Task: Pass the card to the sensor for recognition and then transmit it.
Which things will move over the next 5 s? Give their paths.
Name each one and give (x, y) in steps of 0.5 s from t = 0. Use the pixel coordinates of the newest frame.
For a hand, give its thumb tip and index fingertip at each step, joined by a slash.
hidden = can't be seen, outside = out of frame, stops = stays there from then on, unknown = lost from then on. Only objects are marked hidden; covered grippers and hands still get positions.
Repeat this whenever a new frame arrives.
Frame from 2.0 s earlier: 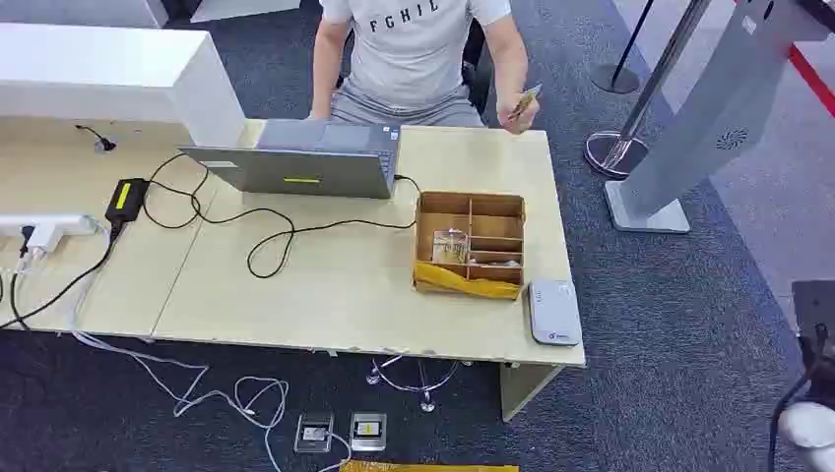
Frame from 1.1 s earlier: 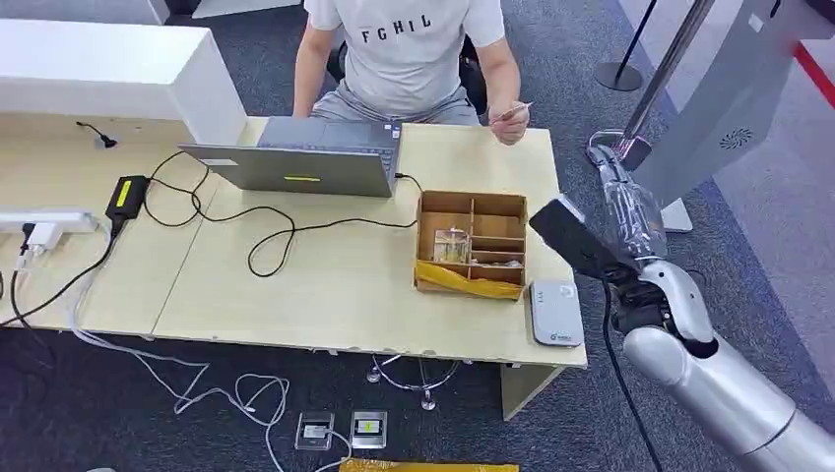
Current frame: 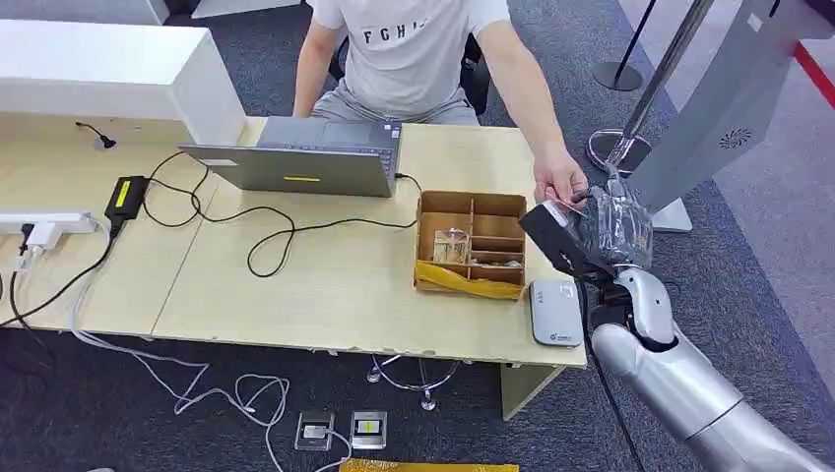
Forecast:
yellow printed card: (569, 206) (579, 239) (588, 271) (593, 300) (575, 314) (583, 295) (637, 181) (592, 177) (547, 173) (502, 168) (474, 164)
gray card reader: (555, 312) (555, 312) (555, 312) (552, 310) (540, 304) stops
human hand: (566, 201)/(579, 197) (540, 189)/(551, 188) (513, 178)/(523, 179) (492, 168)/(501, 172) (492, 168)/(500, 172) (493, 167)/(501, 171) (504, 151)/(511, 158) (502, 152)/(511, 158) (501, 152)/(511, 159) (500, 153)/(511, 159) (478, 153)/(487, 163)
robot hand: (574, 209)/(582, 197) (580, 244)/(588, 229) (585, 279)/(595, 262) (586, 310)/(596, 291) (568, 321)/(577, 303) (575, 303)/(586, 283) (629, 190)/(641, 166) (588, 191)/(601, 161) (547, 192)/(561, 157) (506, 193)/(521, 153) (521, 223)/(536, 165)

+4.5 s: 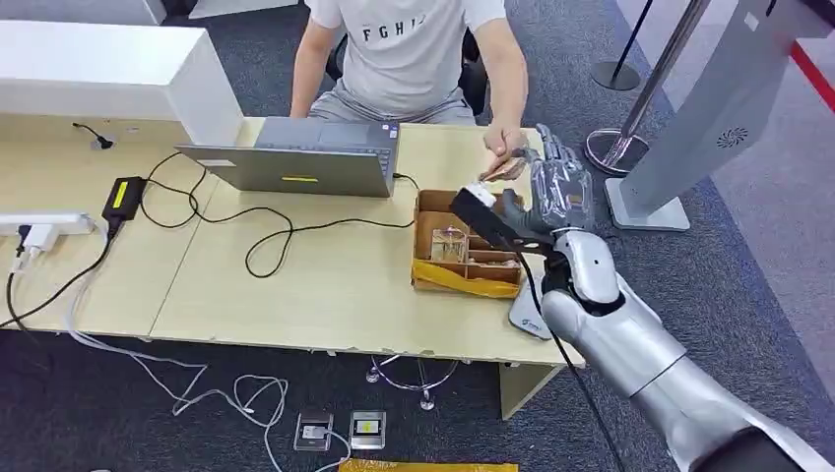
yellow printed card: (502, 168) (474, 164) (445, 160) stops
human hand: (500, 153)/(511, 159) (478, 153)/(487, 163) (457, 153)/(462, 167) stops
robot hand: (506, 193)/(521, 153) (521, 223)/(536, 165) (536, 253)/(551, 177) (522, 278)/(531, 210) (514, 281)/(526, 212) (506, 285)/(522, 215) (496, 289)/(514, 218) (484, 295)/(502, 223) (485, 293)/(500, 226) (492, 279)/(500, 249) (485, 272)/(495, 249)

